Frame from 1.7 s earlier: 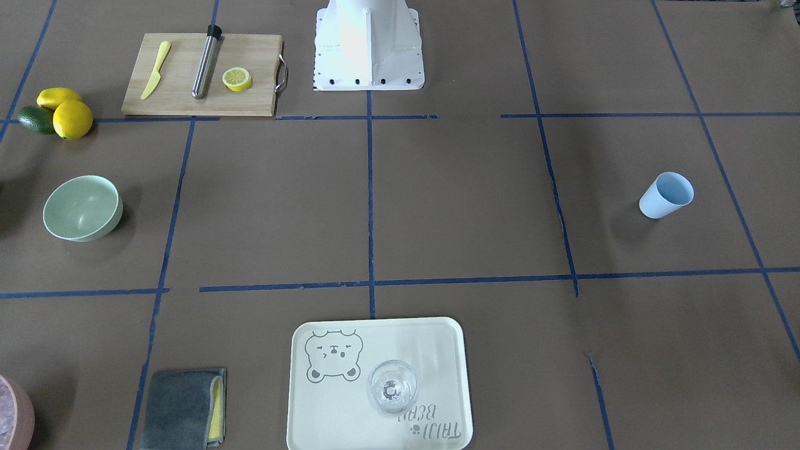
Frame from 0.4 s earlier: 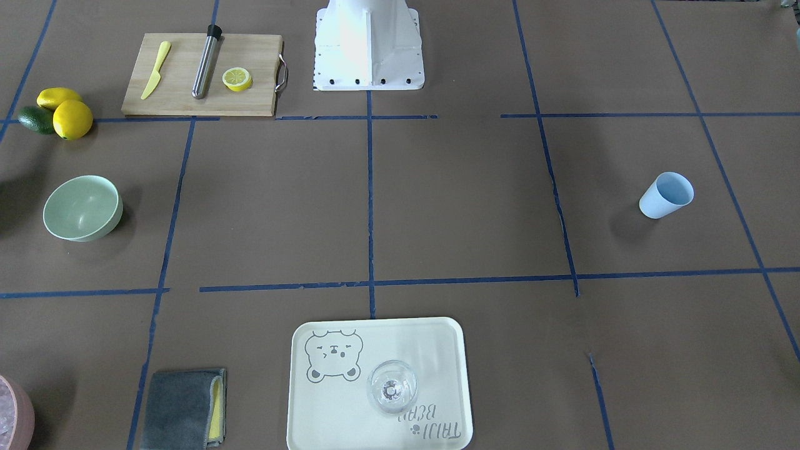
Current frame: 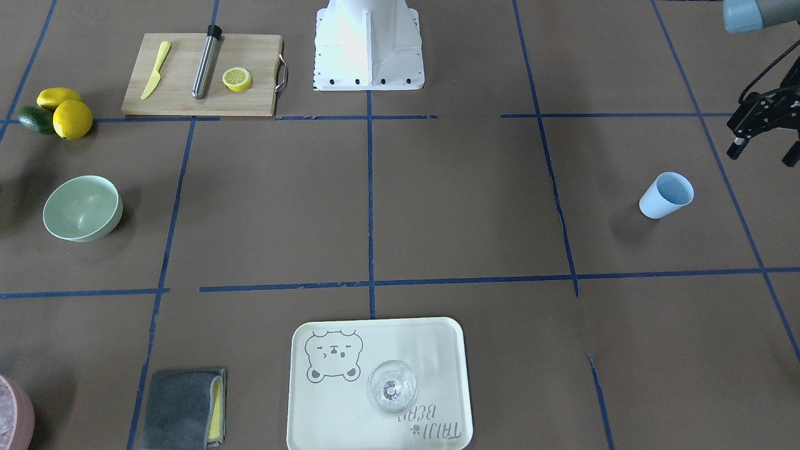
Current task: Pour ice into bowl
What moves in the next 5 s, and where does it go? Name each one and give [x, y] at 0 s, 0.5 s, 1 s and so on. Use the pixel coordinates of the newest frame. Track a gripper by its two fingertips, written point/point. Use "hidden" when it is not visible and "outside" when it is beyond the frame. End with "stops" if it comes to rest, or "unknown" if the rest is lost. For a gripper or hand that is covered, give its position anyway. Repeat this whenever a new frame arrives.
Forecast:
green bowl: [82, 209] [82, 209] [82, 209] [85, 207] [89, 204] [138, 197] [189, 190] [242, 182] [320, 169] [376, 162] [397, 166]
robot's left gripper: [787, 164]/[735, 157] [761, 154]/[712, 151] [763, 153]/[713, 150] [763, 152]/[713, 150] [764, 152]/[714, 150] [753, 142]/[706, 139] [696, 146]/[656, 146] [684, 159]/[646, 163] [685, 178]/[647, 183] [682, 198]/[644, 205] [680, 204]/[643, 211]
robot's right gripper: outside [52, 219]/[8, 225] [73, 210]/[30, 215] [68, 211]/[43, 214] [67, 211]/[65, 212] [94, 197]/[92, 197] [161, 195]/[159, 196] [252, 181]/[250, 181] [306, 169]/[304, 169] [347, 167]/[345, 167] [365, 169]/[363, 169]

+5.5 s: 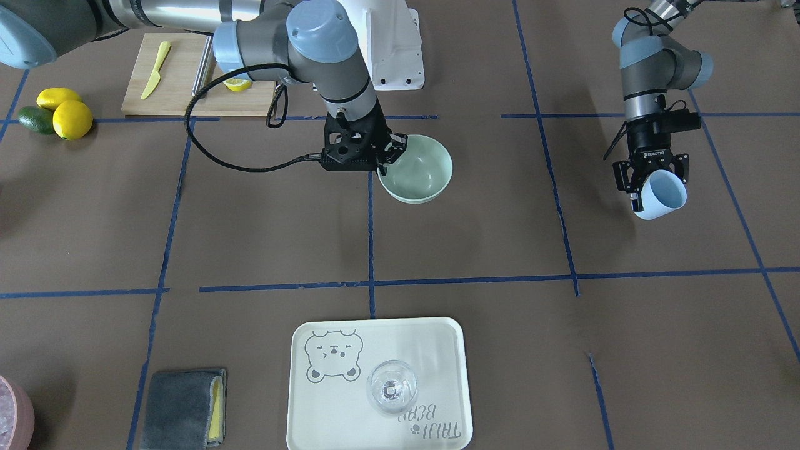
green bowl: [415, 169] [432, 177] [449, 186] [464, 194] stops
light blue cup: [660, 195] [660, 192] [659, 189] [652, 186] [600, 181] [561, 175] [545, 170] [542, 172] [536, 171] [529, 169] [528, 167]
ice cubes: hidden hidden hidden hidden hidden hidden hidden hidden hidden [492, 177] [475, 189]
robot's left gripper: [673, 207]/[642, 211] [685, 200]/[650, 203] [687, 200]/[650, 203] [659, 208]/[620, 211] [610, 204]/[573, 211] [588, 185]/[557, 195] [564, 181]/[542, 193] [554, 181]/[545, 192] [546, 177]/[546, 190] [537, 175]/[543, 188] [535, 175]/[544, 187]
robot's right gripper: [387, 175]/[385, 175] [422, 191]/[420, 191] [440, 195]/[431, 195] [436, 187]/[396, 188] [366, 180]/[320, 181] [353, 181]/[308, 183] [348, 184]/[303, 186] stops

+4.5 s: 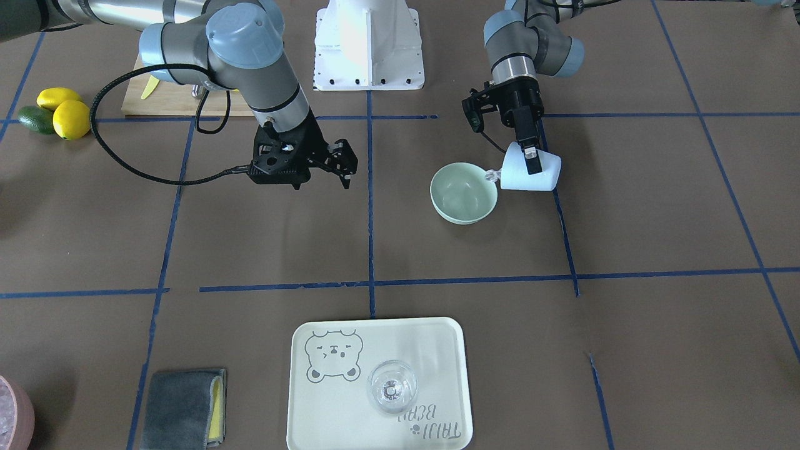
light blue cup: [529, 169] [528, 167] [528, 165] [545, 159] [562, 153] [592, 148] [640, 146] [672, 148] [676, 155] [672, 165] [667, 175]
ice cubes: [494, 176] [476, 188] [459, 200] stops
robot's left gripper: [537, 175]/[543, 188] [535, 175]/[544, 187] [533, 169]/[539, 182] [520, 169]/[519, 180] [550, 169]/[531, 177] [626, 159]/[592, 163] [677, 156]/[639, 158] [691, 165]/[655, 165] [687, 171]/[655, 170] [671, 185]/[642, 185] [673, 193]/[643, 194]
robot's right gripper: [346, 188]/[300, 189] [345, 188]/[300, 189] [347, 187]/[301, 188] [349, 186]/[303, 188] [350, 186]/[305, 187] [355, 183]/[310, 185] [358, 181]/[312, 184] [362, 179]/[316, 181] [383, 173]/[339, 175] [412, 178]/[368, 178] [441, 189]/[397, 189]

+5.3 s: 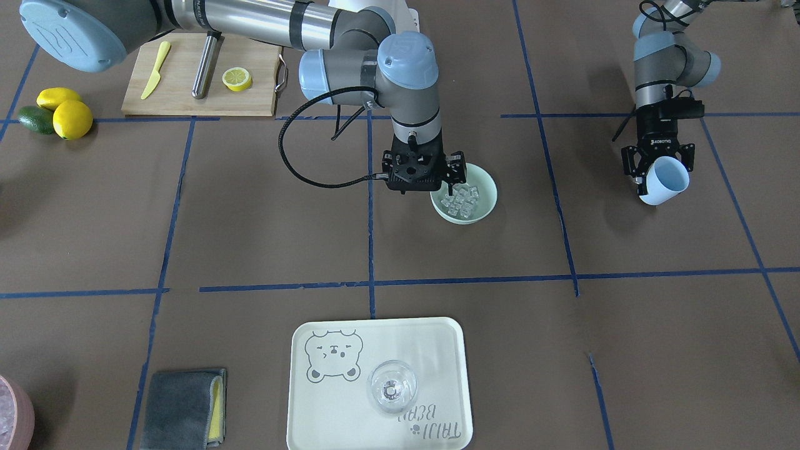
green bowl: [464, 194] [464, 194] [465, 193] [472, 189] [388, 193] [288, 198] [188, 204] [129, 207] [71, 211] [66, 216] [66, 216]
ice cubes: [459, 200] [459, 200] [460, 199] [465, 197] [388, 200] [295, 205] [202, 210] [145, 213] [90, 216] [82, 220] [82, 220]
robot's left gripper: [675, 194]/[645, 195] [682, 193]/[642, 195] [697, 195]/[652, 197] [724, 198]/[674, 200] [783, 203]/[720, 205] outside/[746, 209] outside/[797, 220] outside outside outside outside
robot's right gripper: [449, 194]/[406, 193] [450, 197]/[409, 195] [445, 197]/[416, 197] [441, 198]/[437, 198] [432, 188]/[429, 189] [319, 194]/[316, 194] [169, 215]/[166, 216] [69, 220]/[66, 221] [47, 222]/[44, 222] [44, 221]/[14, 224] outside

